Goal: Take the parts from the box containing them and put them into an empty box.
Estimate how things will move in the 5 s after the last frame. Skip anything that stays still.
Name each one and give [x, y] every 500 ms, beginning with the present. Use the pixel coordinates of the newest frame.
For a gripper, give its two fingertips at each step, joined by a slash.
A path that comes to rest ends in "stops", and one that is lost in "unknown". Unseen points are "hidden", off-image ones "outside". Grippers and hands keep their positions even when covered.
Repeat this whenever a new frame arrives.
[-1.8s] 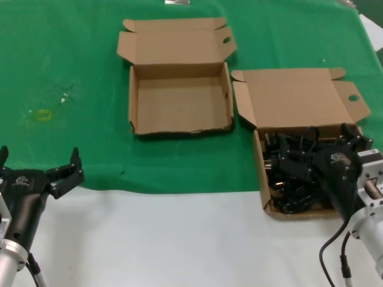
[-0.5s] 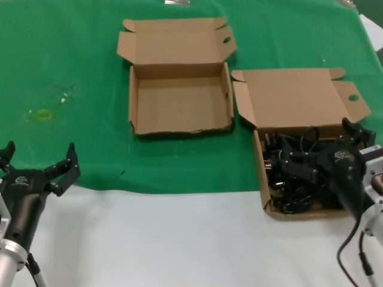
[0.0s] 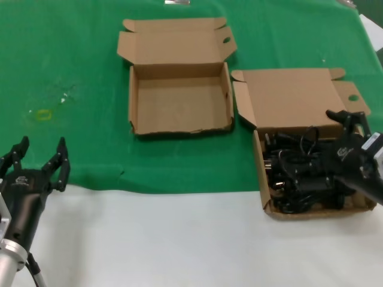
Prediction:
bundled black power cord: [307, 157] [307, 157] [307, 157] [307, 157] [307, 157] [307, 155] [307, 151] [302, 128] [269, 103] [224, 93] [195, 88]
robot's left gripper: [21, 145]/[59, 144] [33, 143]/[49, 142] [39, 142]/[43, 142] stops
robot's right gripper: [285, 159]/[328, 114] [313, 188]/[329, 128] [332, 190]/[323, 130] [332, 177]/[320, 122] [322, 173]/[312, 125] [319, 164]/[313, 136] [318, 156]/[316, 142] [312, 131]/[311, 122] [275, 103]/[275, 94] [224, 97]/[224, 88] [194, 90]/[193, 82]

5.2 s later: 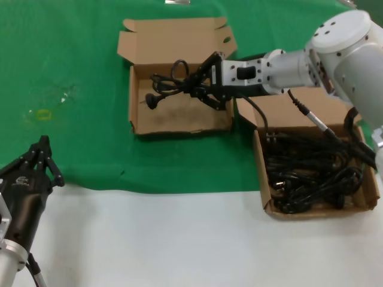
bundled black power cord: [187, 86] [190, 87] [189, 92] [189, 102] [189, 110] stops
robot's left gripper: [39, 142]/[43, 142] [39, 142]/[43, 142] [39, 142]/[43, 142] [39, 142]/[43, 142] [39, 142]/[43, 142] [39, 142]/[43, 142] [38, 142]/[44, 142] [31, 143]/[51, 142] [20, 145]/[60, 144] [6, 150]/[70, 149] [3, 152]/[72, 150]
robot's right gripper: [189, 90]/[189, 82] [190, 91]/[190, 83] [187, 94]/[187, 85] [188, 97]/[188, 84] [189, 105]/[189, 72] [193, 103]/[196, 56] [193, 102]/[199, 48] [190, 112]/[205, 61] [197, 123]/[225, 79] [217, 130]/[256, 95] [247, 136]/[295, 111]

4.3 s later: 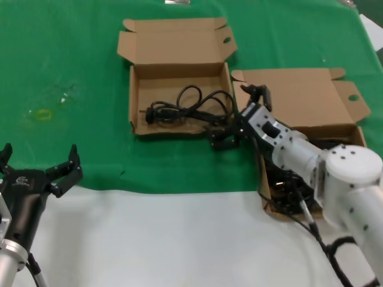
robot's left gripper: [11, 149]/[67, 147] [4, 151]/[71, 150] stops
robot's right gripper: [207, 128]/[242, 89] [234, 134]/[279, 105] [268, 138]/[322, 120] [290, 139]/[349, 127] stops

